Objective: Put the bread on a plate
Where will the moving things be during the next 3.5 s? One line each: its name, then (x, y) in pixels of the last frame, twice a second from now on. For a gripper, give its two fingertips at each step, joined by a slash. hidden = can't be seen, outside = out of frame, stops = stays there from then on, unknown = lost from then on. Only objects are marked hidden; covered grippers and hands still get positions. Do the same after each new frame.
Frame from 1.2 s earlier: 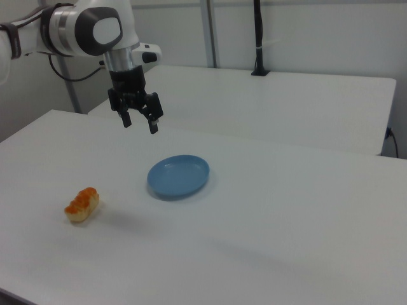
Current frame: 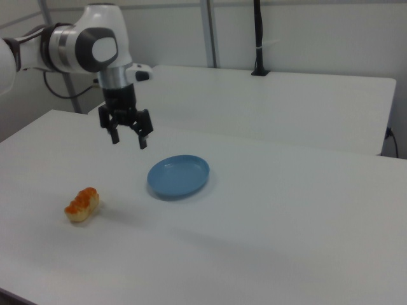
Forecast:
golden bread roll: (82, 205) (82, 205) (82, 205) (83, 205) (109, 185) (152, 154) (166, 163) (179, 172)
gripper: (146, 148)/(121, 144) (113, 170)/(87, 169) (93, 193)/(67, 193) (95, 212)/(72, 211) (105, 187)/(96, 186) (158, 164)/(150, 163) (184, 180)/(170, 178) (189, 167)/(167, 164)

